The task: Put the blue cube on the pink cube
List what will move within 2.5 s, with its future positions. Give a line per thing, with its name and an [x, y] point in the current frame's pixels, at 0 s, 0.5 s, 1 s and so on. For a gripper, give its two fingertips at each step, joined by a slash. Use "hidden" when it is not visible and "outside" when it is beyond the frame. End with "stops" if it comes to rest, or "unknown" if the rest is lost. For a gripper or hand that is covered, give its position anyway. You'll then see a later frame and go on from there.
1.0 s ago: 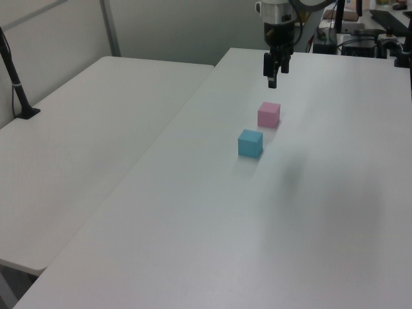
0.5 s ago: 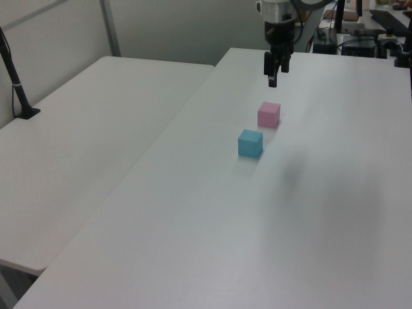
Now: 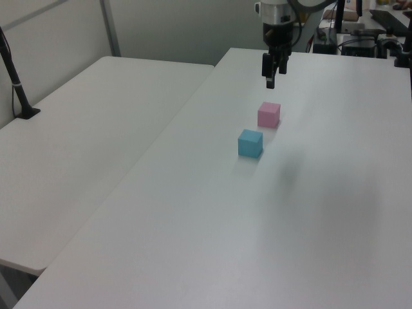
blue cube: [250, 144] [250, 144] [250, 143] [250, 140] [263, 105] [268, 98]
gripper: [283, 75]/[271, 88] [266, 104]/[255, 119] [257, 133]/[248, 148] [255, 136]/[250, 146] [268, 101]/[264, 110] [273, 93]/[268, 102]

